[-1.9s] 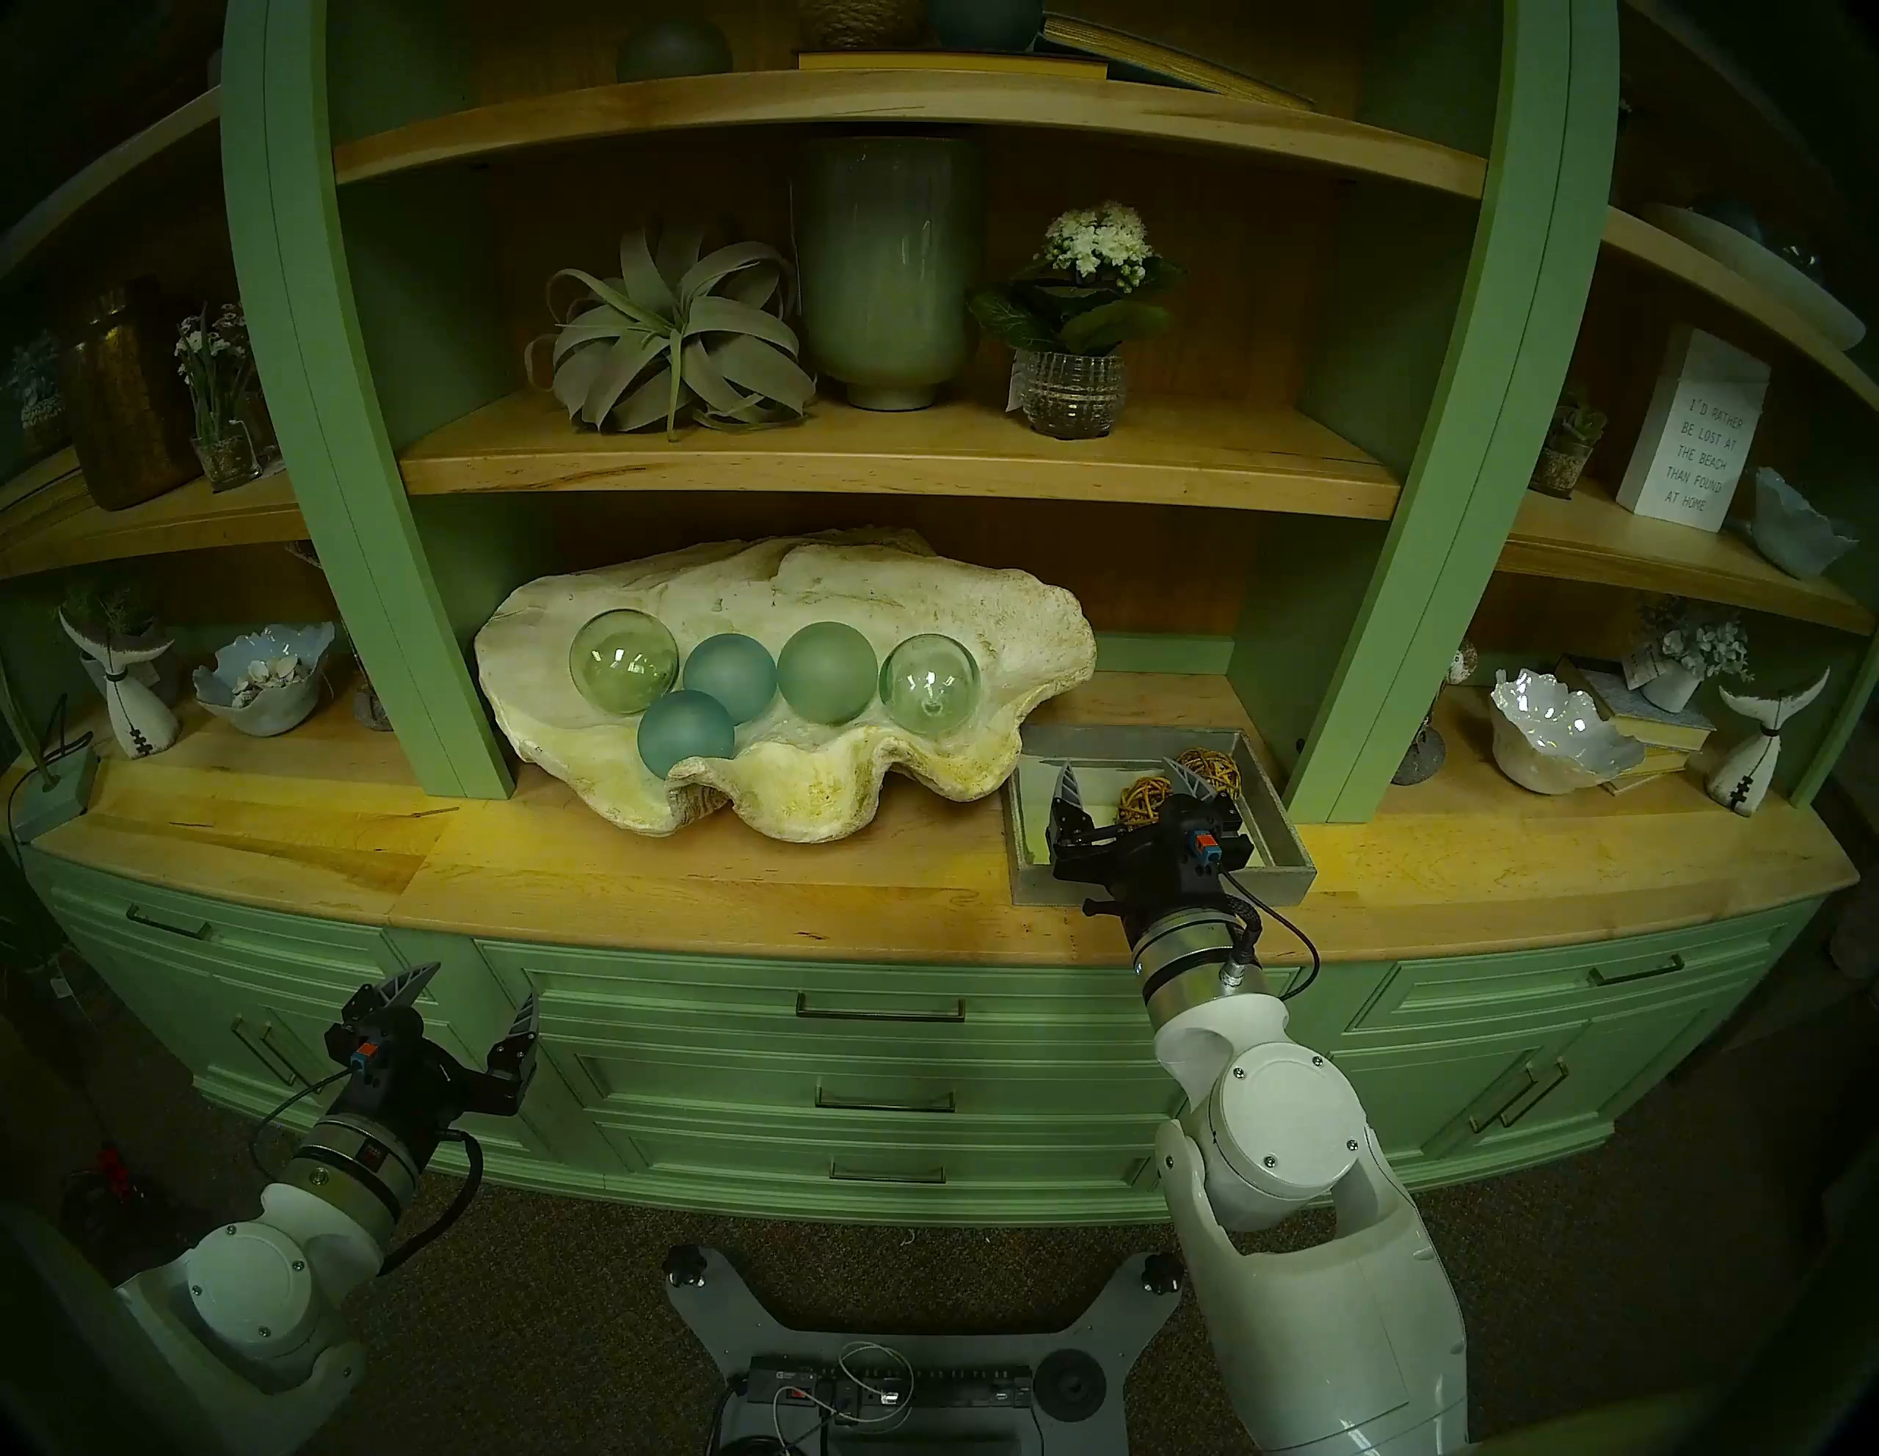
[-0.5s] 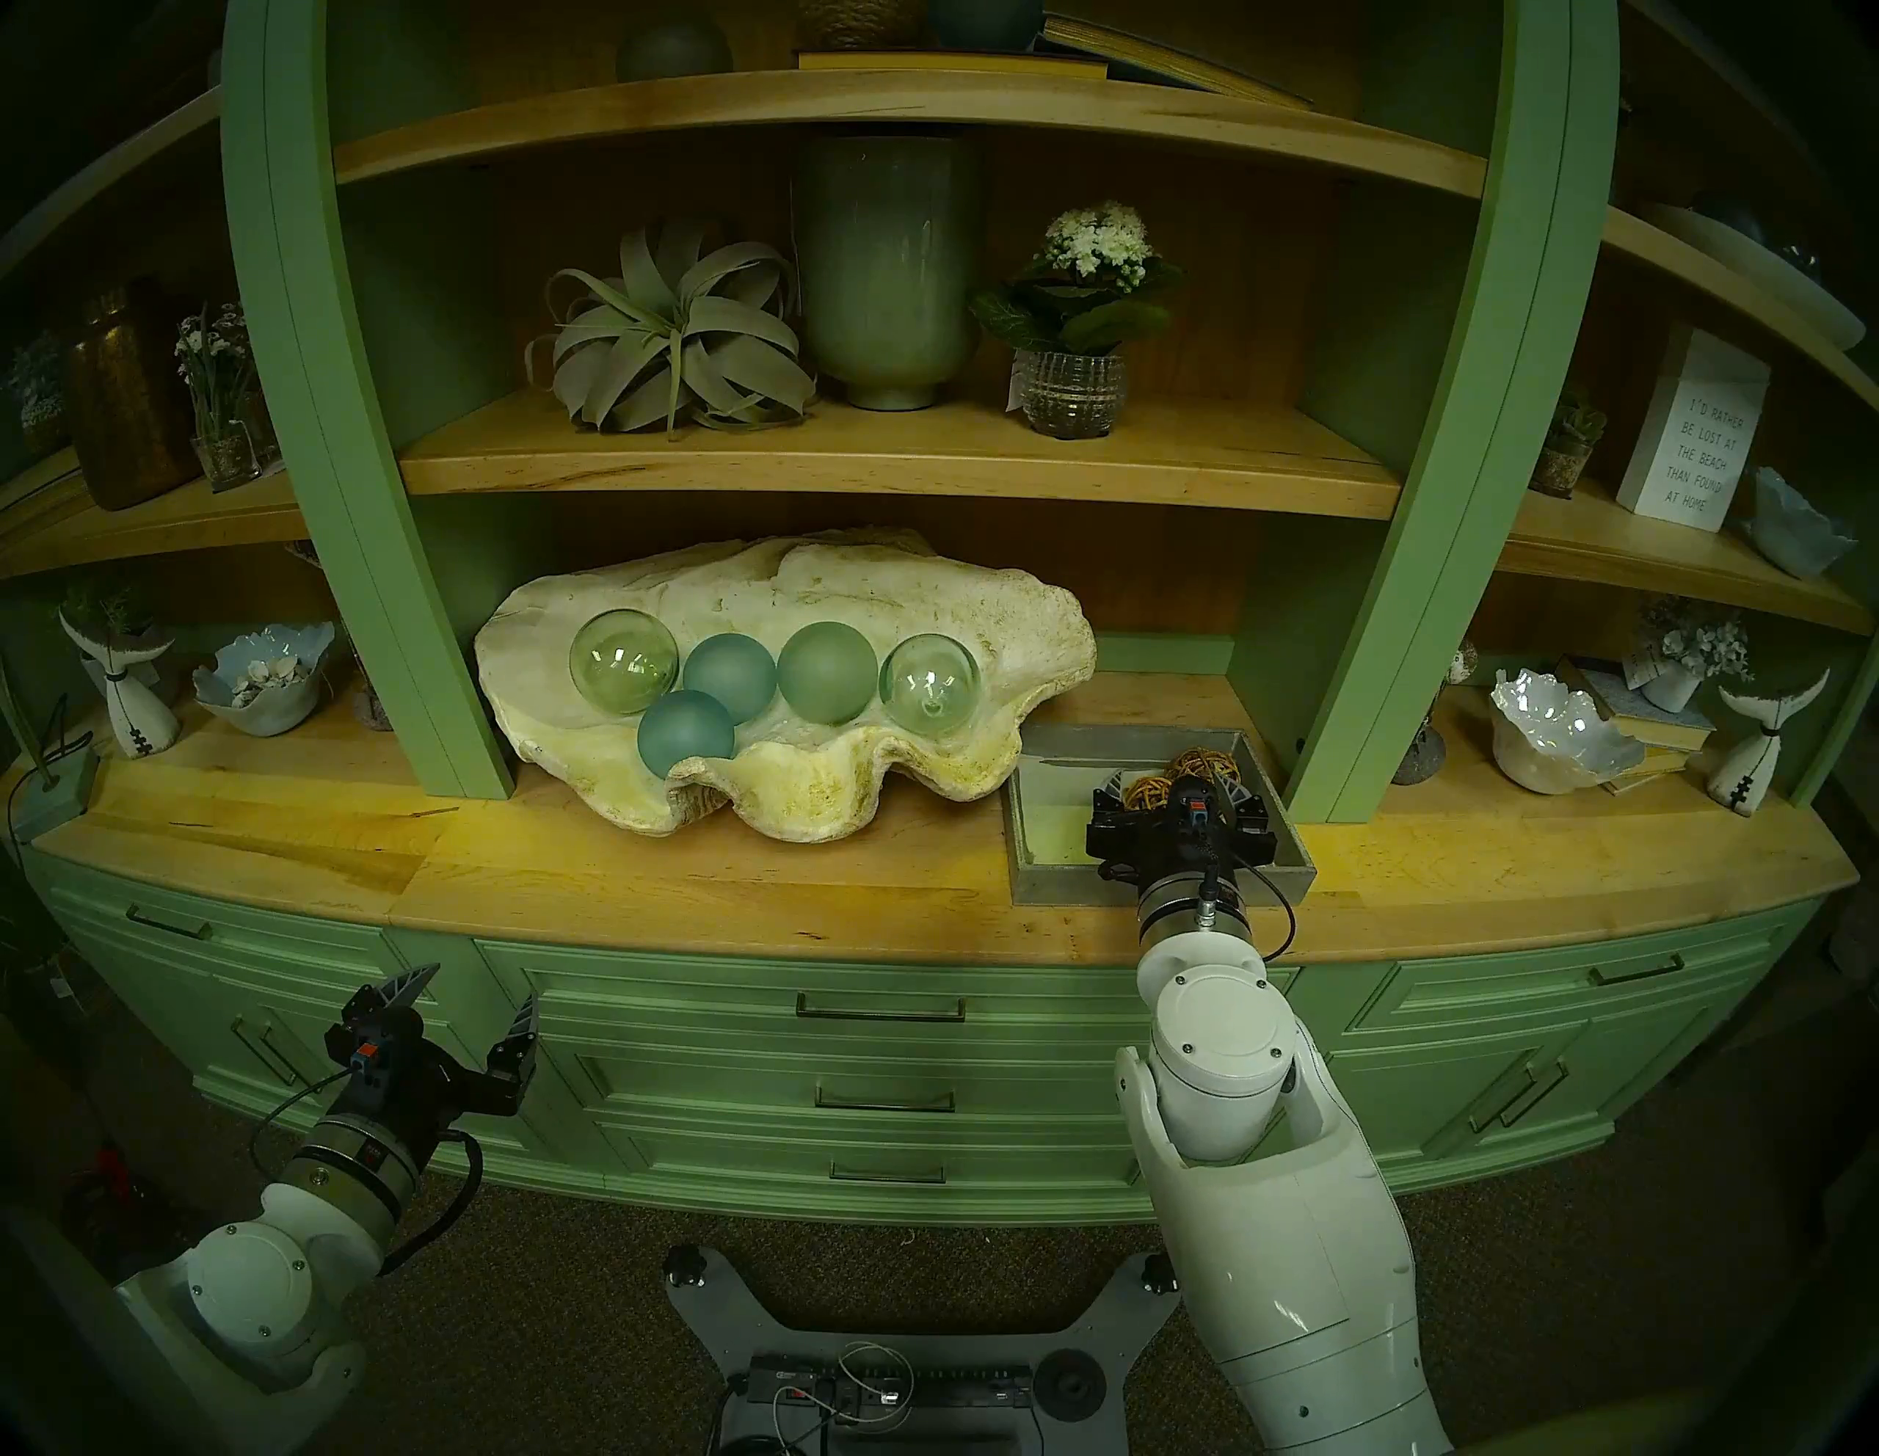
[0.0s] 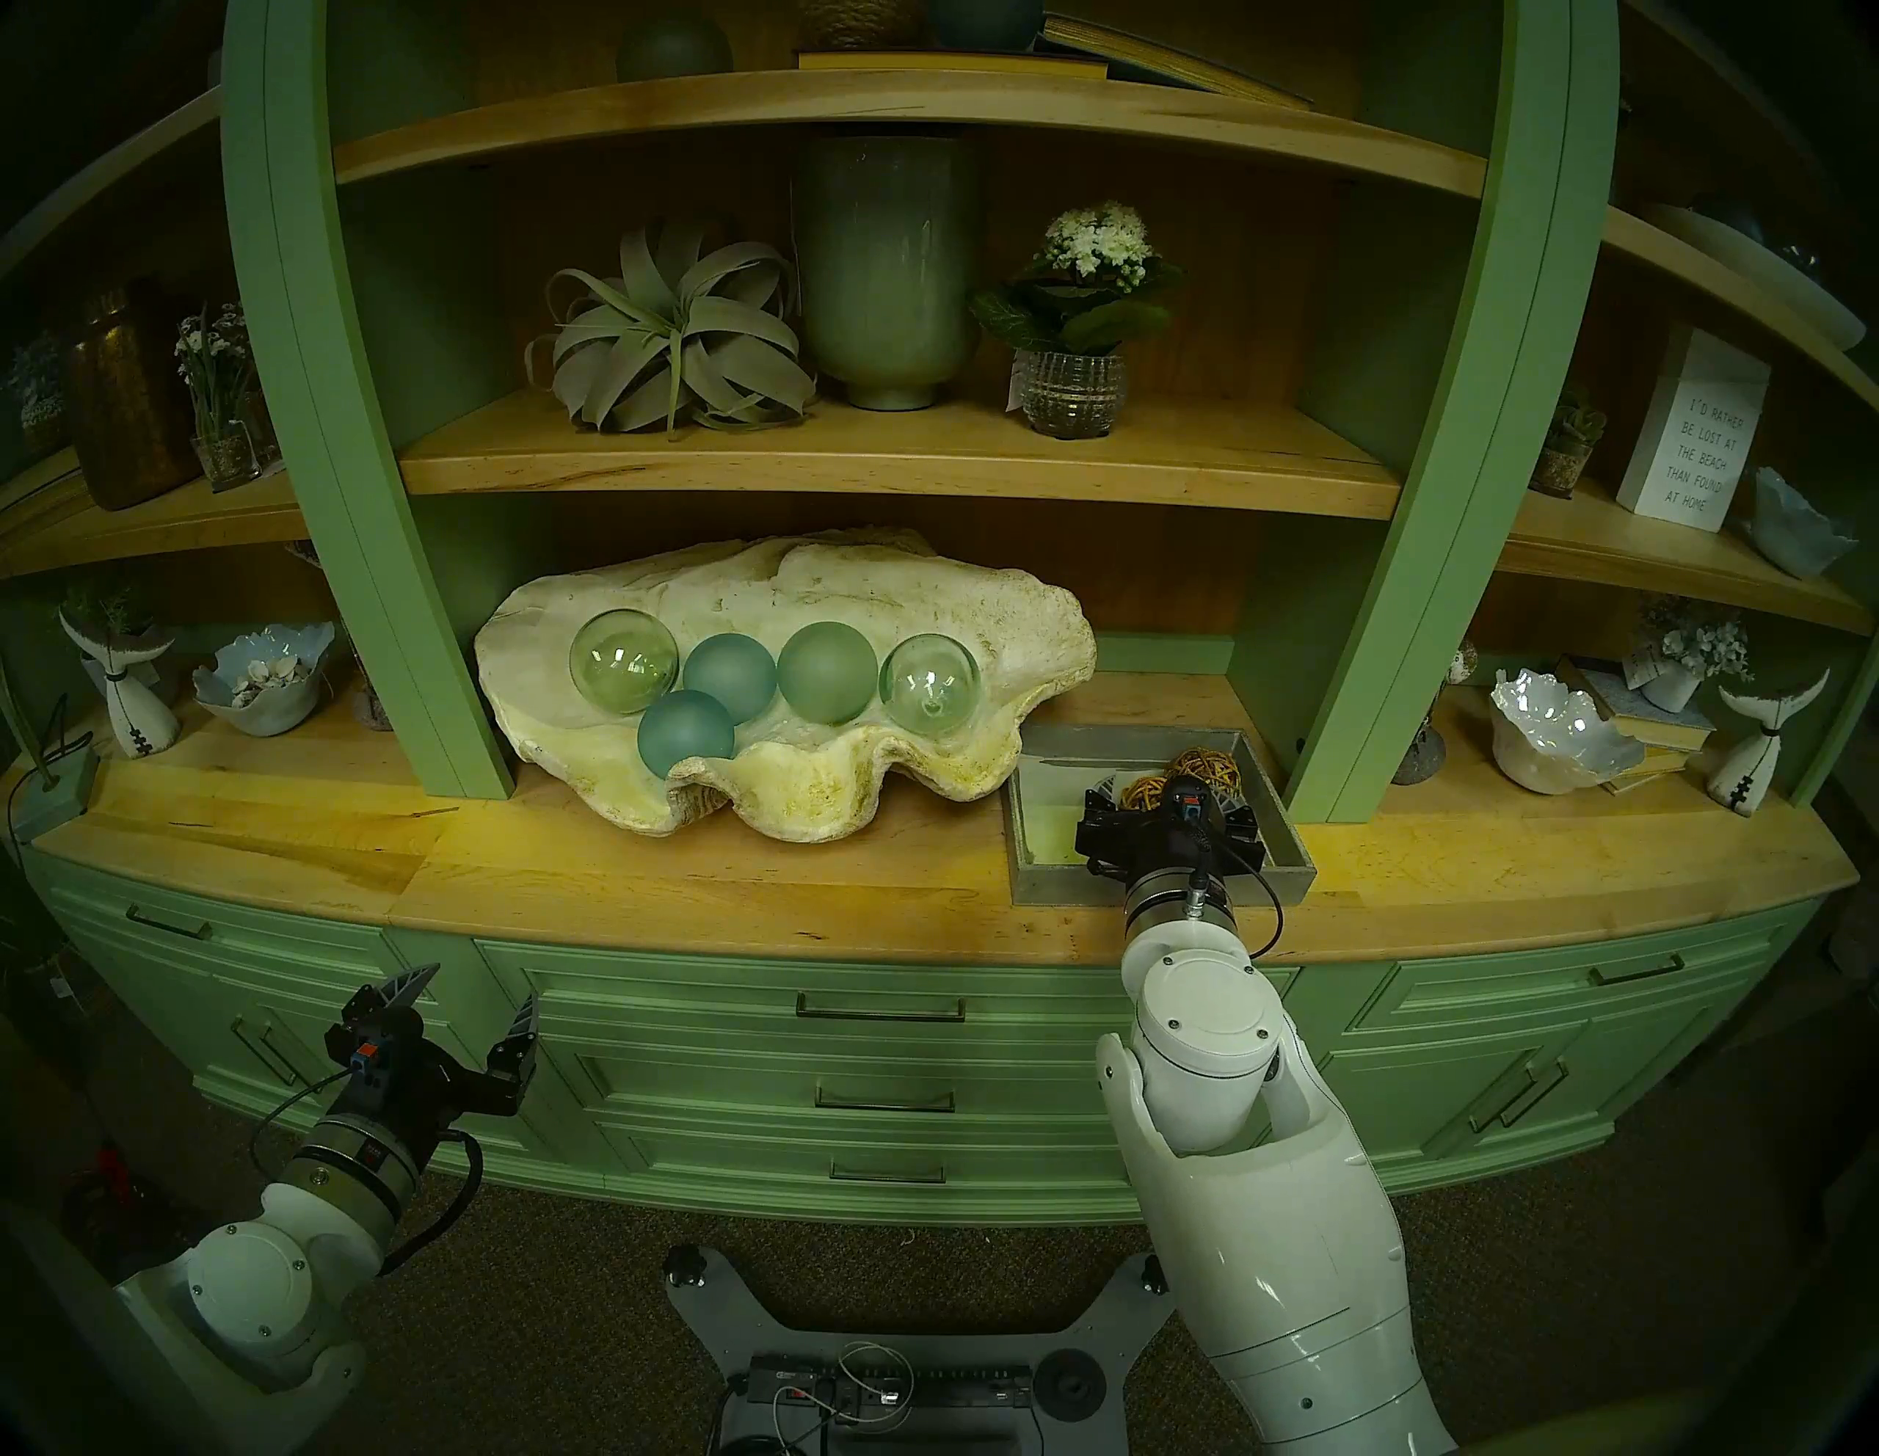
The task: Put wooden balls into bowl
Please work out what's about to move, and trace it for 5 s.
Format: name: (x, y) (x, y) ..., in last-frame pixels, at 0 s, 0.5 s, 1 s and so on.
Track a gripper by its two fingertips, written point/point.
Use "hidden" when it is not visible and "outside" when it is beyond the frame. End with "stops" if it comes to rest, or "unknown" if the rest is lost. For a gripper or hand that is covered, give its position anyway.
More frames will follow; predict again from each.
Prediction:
brown woven wooden ball: (1151, 807) (1151, 807) (1151, 807) (1151, 807) (1151, 803) (1151, 797) (1145, 794) (1139, 786) (1133, 766) (1119, 720) (1085, 695)
robot's right gripper: (1207, 815)/(1117, 805) (1226, 812)/(1135, 801) (1221, 832)/(1132, 816) (1205, 839)/(1119, 820) (1202, 832)/(1119, 808) (1199, 826)/(1118, 801) (1179, 817)/(1122, 800) (1166, 807)/(1124, 796) (1167, 783)/(1127, 775) (1155, 734)/(1111, 728) (1125, 713)/(1080, 710)

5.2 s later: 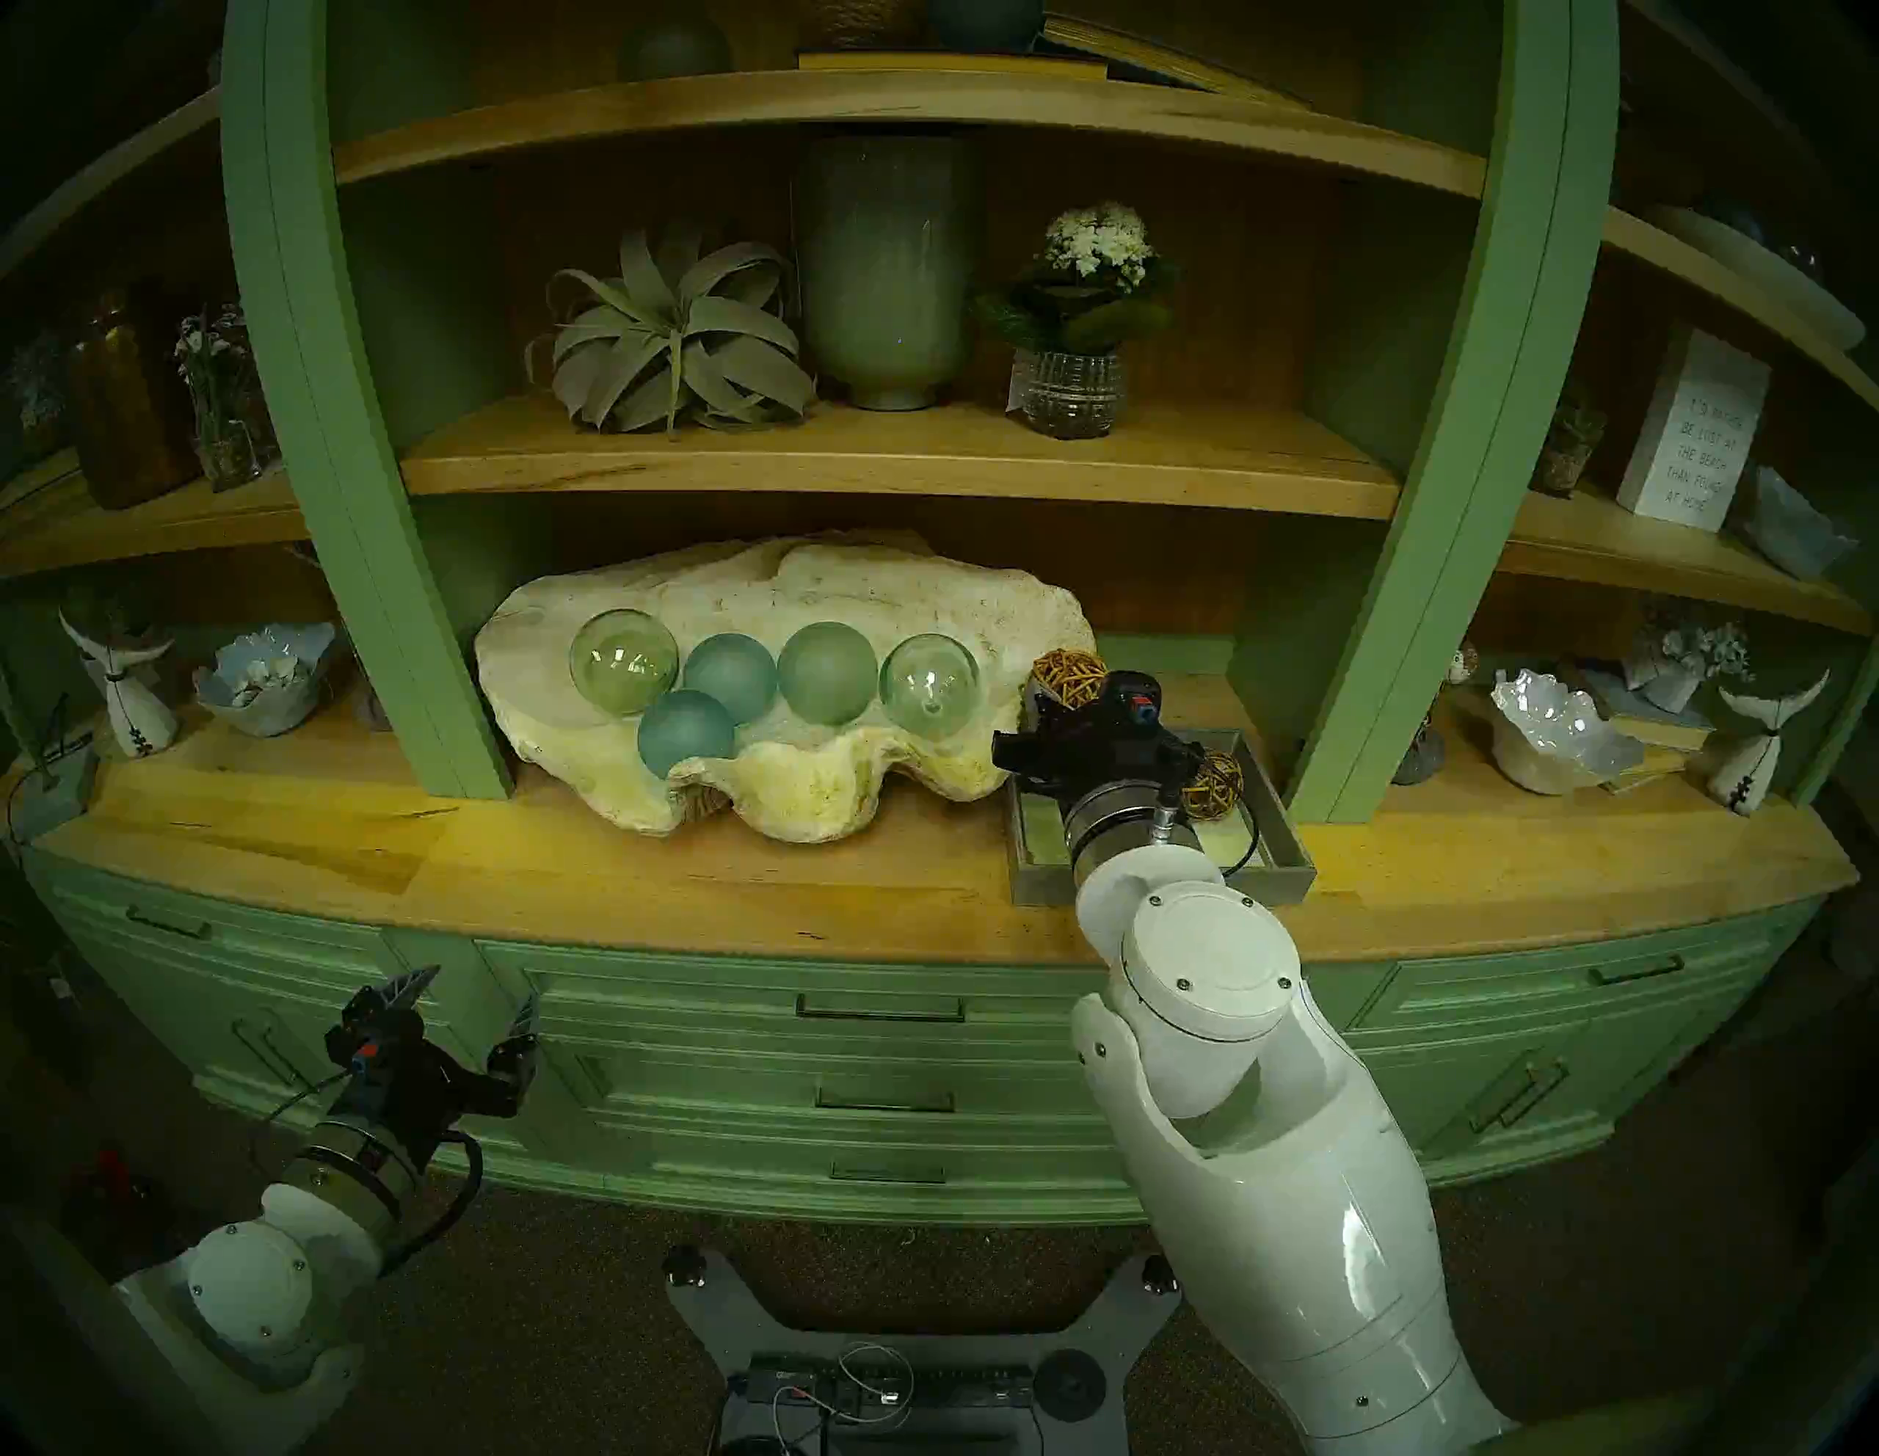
brown woven wooden ball: (1066, 690) (1013, 693) (990, 699) (966, 705) (957, 705) (963, 731) stops
robot's right gripper: (1103, 712)/(1057, 710) (1048, 715)/(1002, 715) (1010, 722)/(965, 724) (995, 722)/(952, 724) (993, 716)/(950, 719) (1007, 709)/(927, 714) (1034, 693)/(940, 696) (1124, 681)/(1029, 679) (1197, 717)/(1104, 712) (1251, 747)/(1159, 739) (1262, 768)/(1174, 760)

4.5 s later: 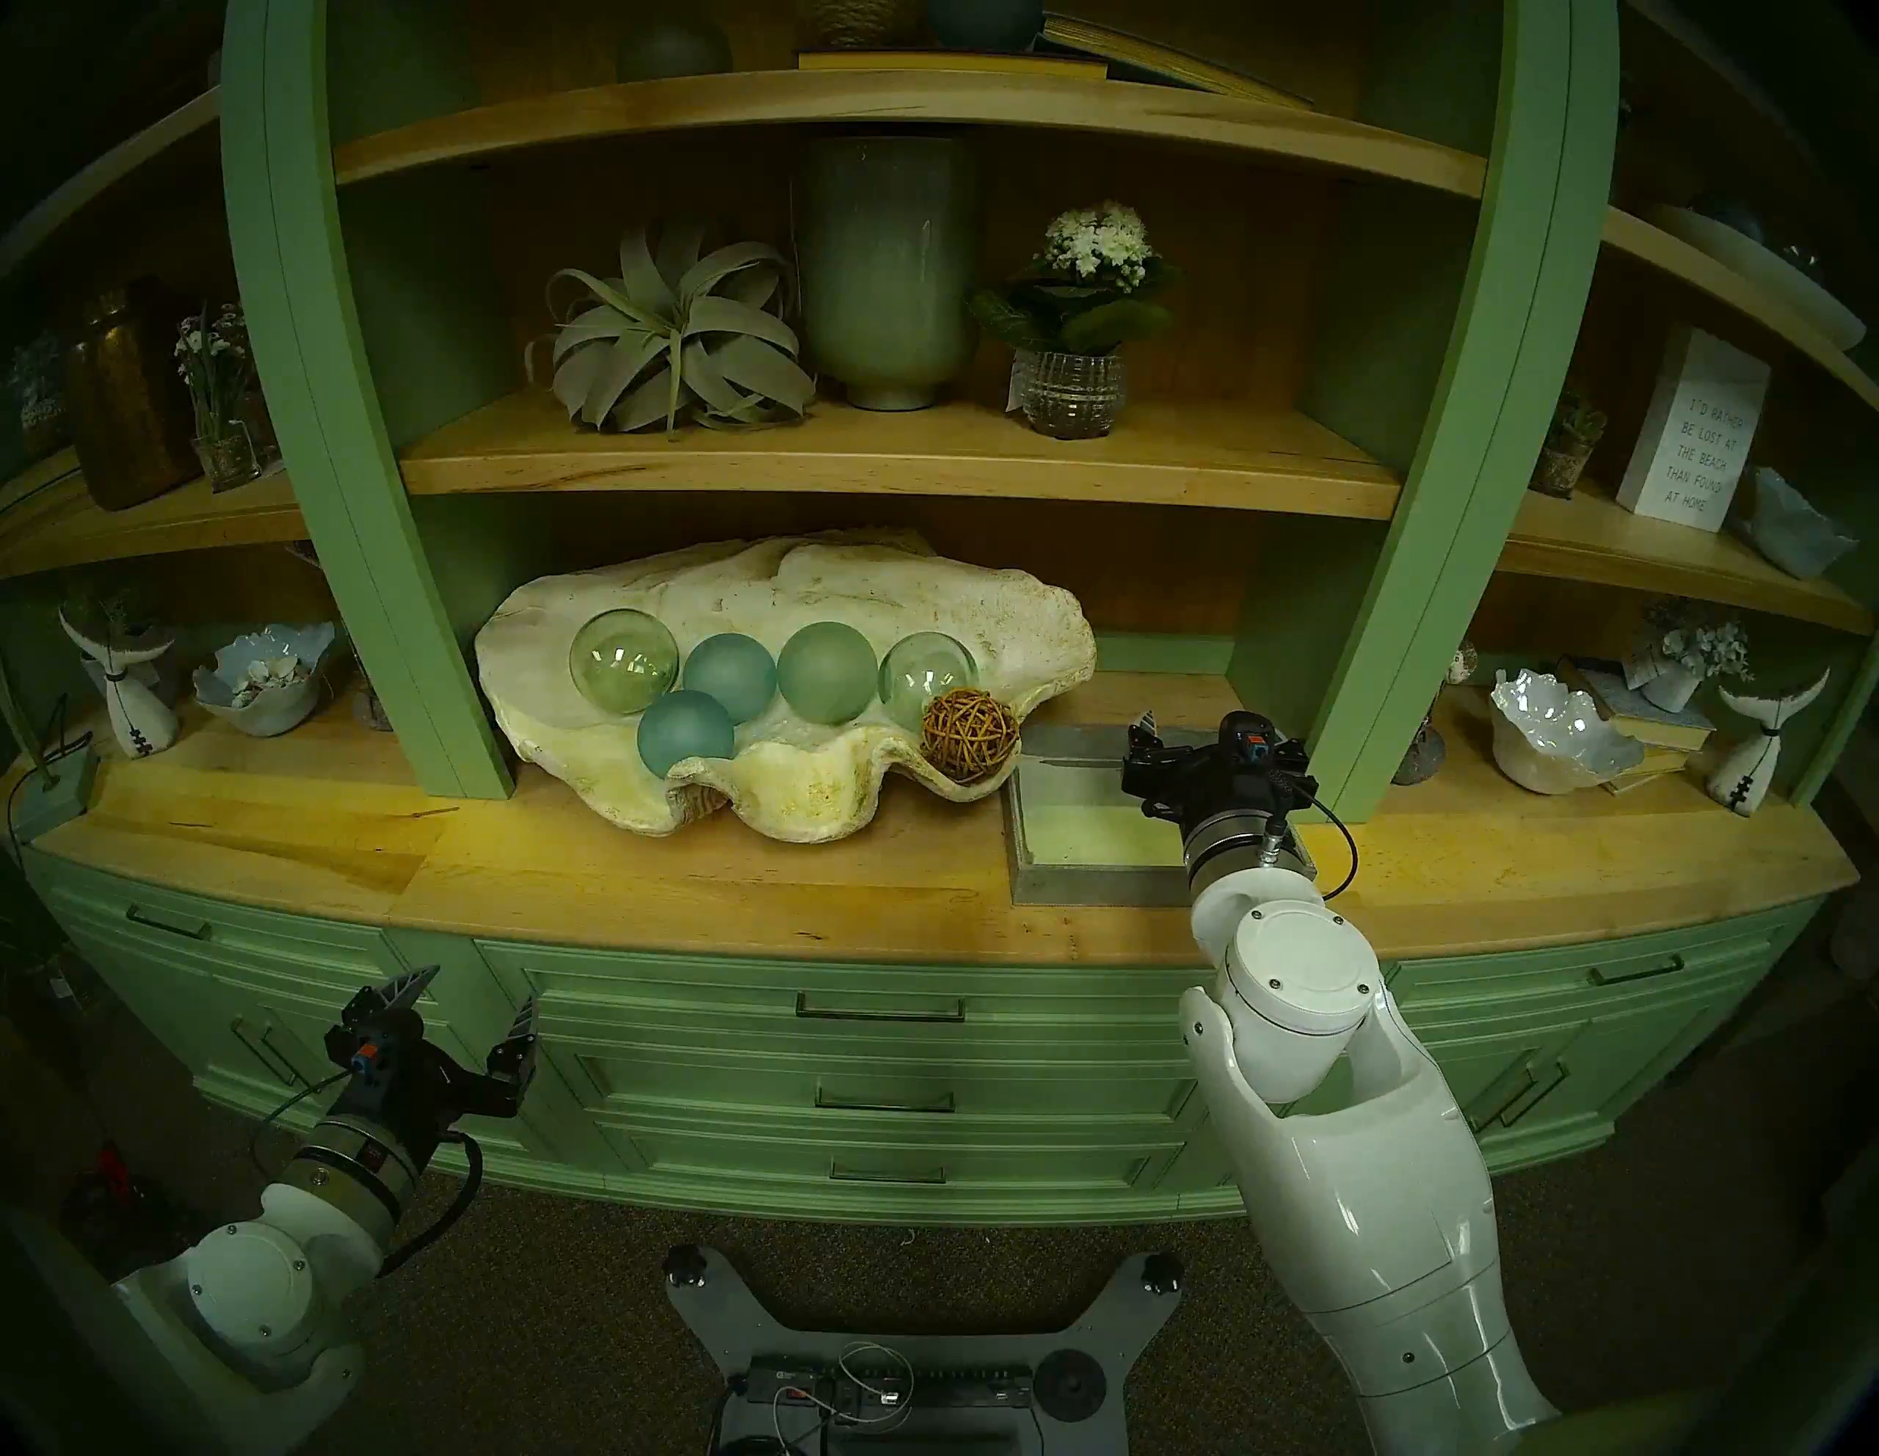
brown woven wooden ball: hidden hidden hidden (1201, 784) (1201, 784) (1201, 784) (1201, 784) (1198, 781) (1191, 783) (1189, 758) (1170, 714)
robot's right gripper: (1251, 747)/(1159, 739) (1262, 768)/(1174, 760) (1269, 772)/(1185, 763) (1269, 770)/(1186, 760) (1263, 782)/(1181, 771) (1253, 796)/(1172, 784) (1249, 790)/(1171, 777) (1244, 786)/(1167, 771) (1224, 787)/(1173, 778) (1224, 766)/(1173, 758) (1217, 701)/(1162, 696)

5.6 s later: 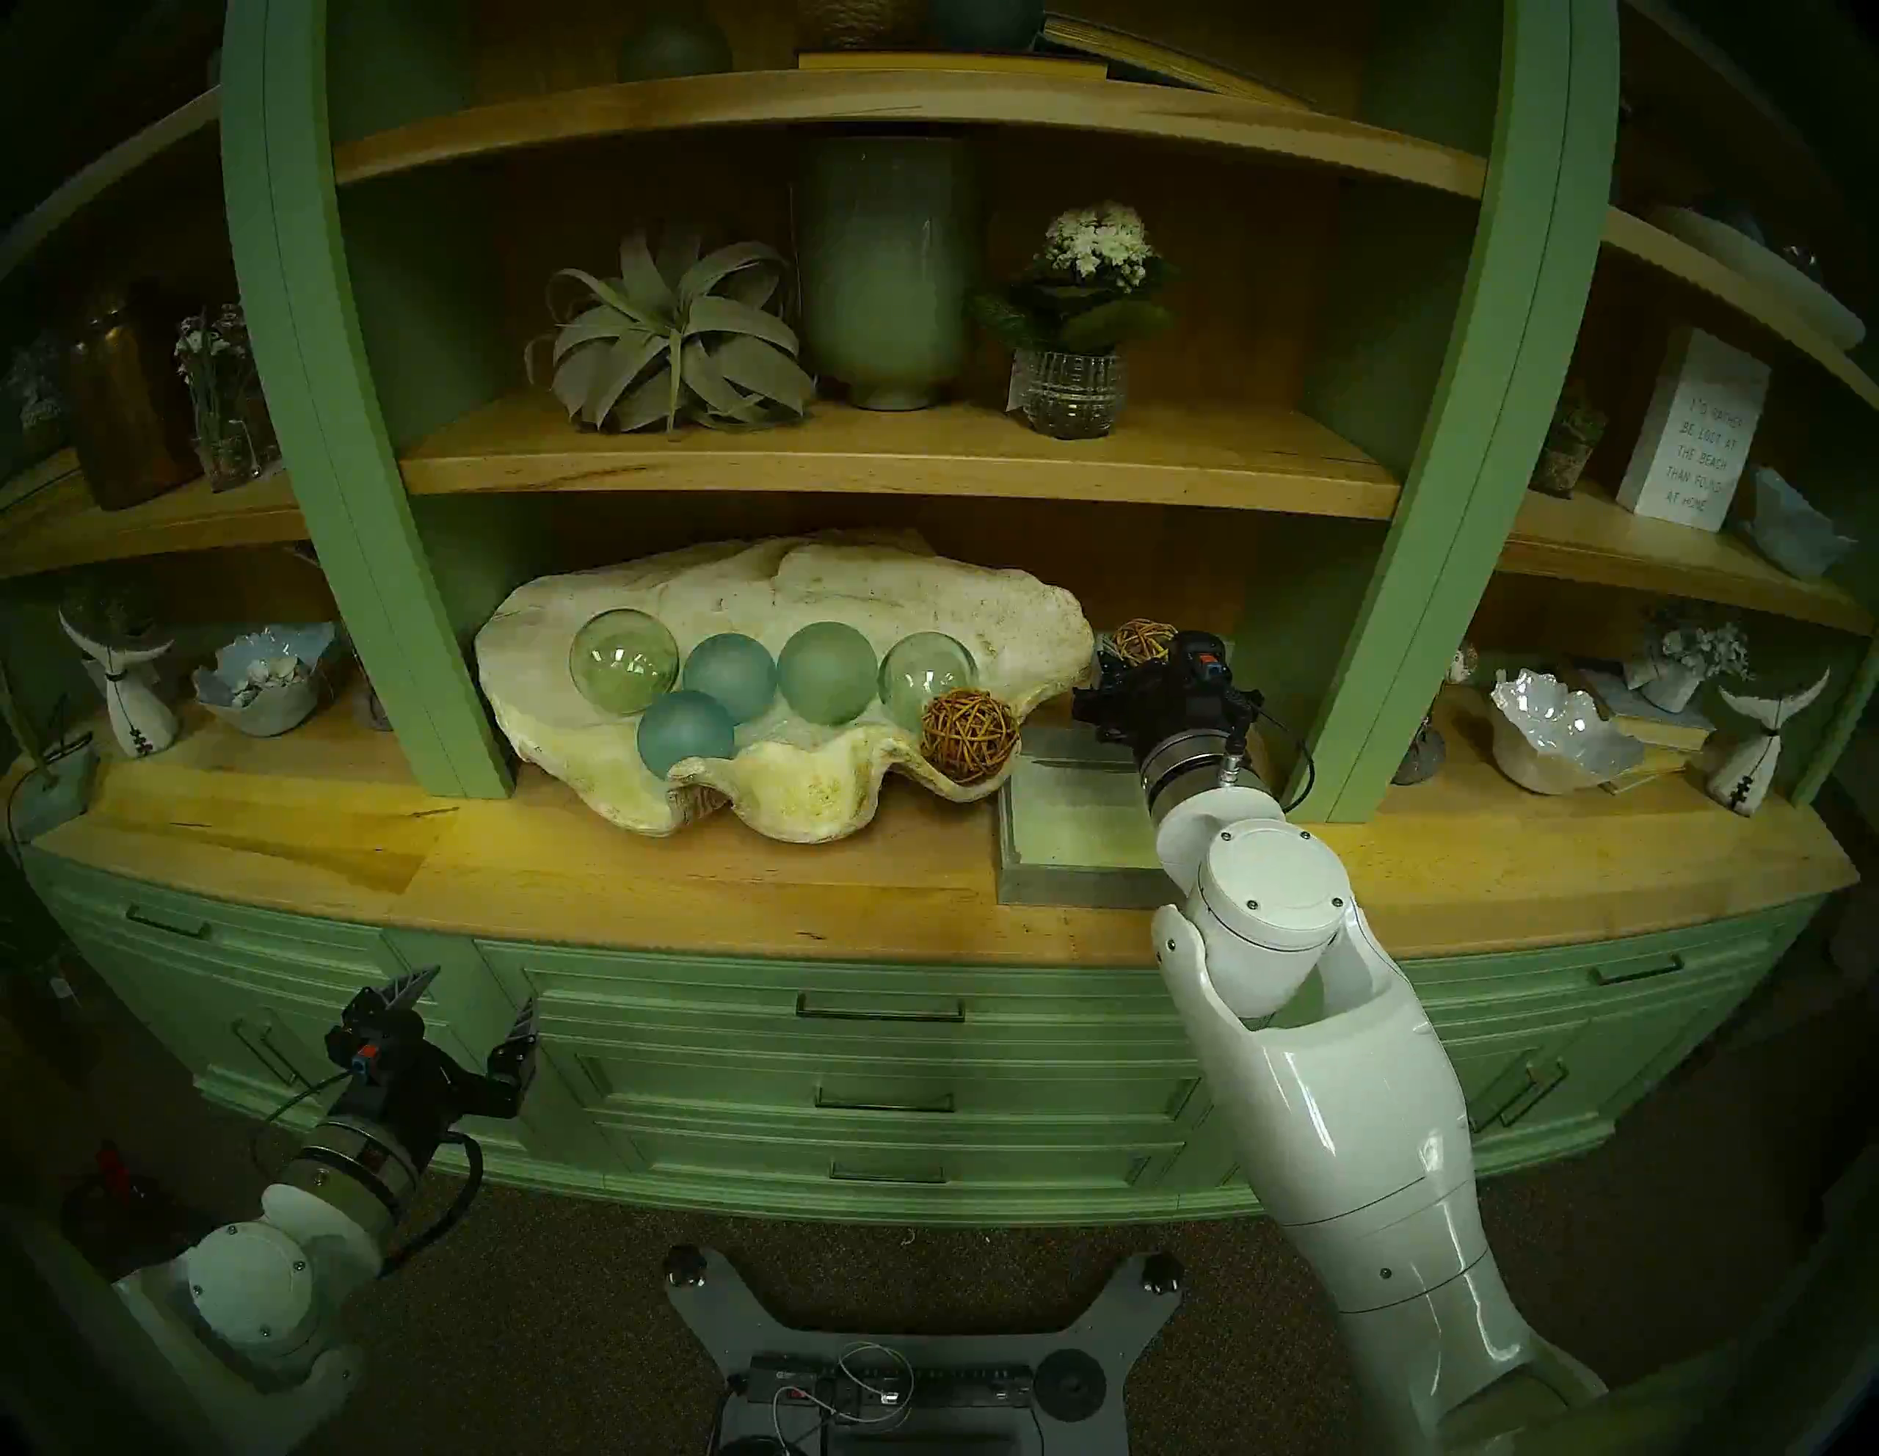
brown woven wooden ball: (1142, 658) (1105, 639) (1067, 633) (1049, 629) (1039, 631) (1030, 634) (1024, 635) (1009, 640) stops
robot's right gripper: (1177, 663)/(1120, 662) (1136, 641)/(1080, 644) (1098, 632)/(1044, 636) (1077, 630)/(1025, 635) (1070, 628)/(1017, 633) (1077, 627)/(1009, 633) (1088, 623)/(1002, 631) (1080, 612)/(993, 620) (1157, 637)/(1066, 635) (1168, 705)/(1075, 702) (1208, 757)/(1111, 753)

